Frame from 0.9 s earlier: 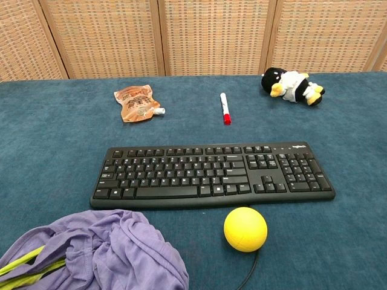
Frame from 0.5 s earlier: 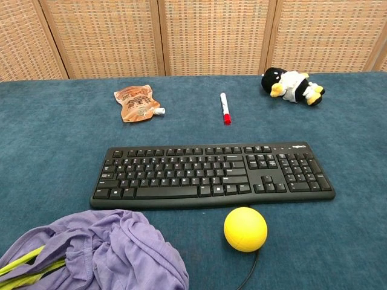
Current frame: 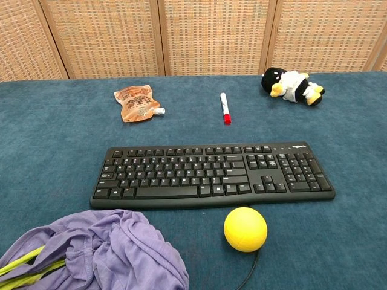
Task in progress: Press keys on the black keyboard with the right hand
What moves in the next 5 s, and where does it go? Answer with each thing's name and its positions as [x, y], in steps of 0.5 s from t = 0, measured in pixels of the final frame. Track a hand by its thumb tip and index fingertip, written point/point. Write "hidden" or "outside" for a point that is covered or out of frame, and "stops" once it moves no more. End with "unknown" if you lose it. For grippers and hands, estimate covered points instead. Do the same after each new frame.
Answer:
silver and black robot hand: outside outside outside [370, 97]/[348, 51] [326, 121]/[290, 82] [295, 151]/[262, 115] [282, 162]/[253, 132] [280, 154]/[255, 135] [275, 155]/[252, 141] [272, 155]/[250, 144] [270, 157]/[249, 146]

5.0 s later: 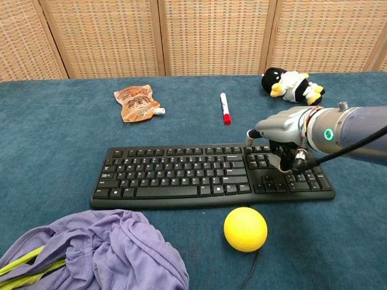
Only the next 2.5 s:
silver and black robot hand: [270, 157]/[249, 146] [270, 162]/[249, 150] [271, 157]/[249, 144] [279, 130]/[254, 114] [344, 127]/[313, 78] outside

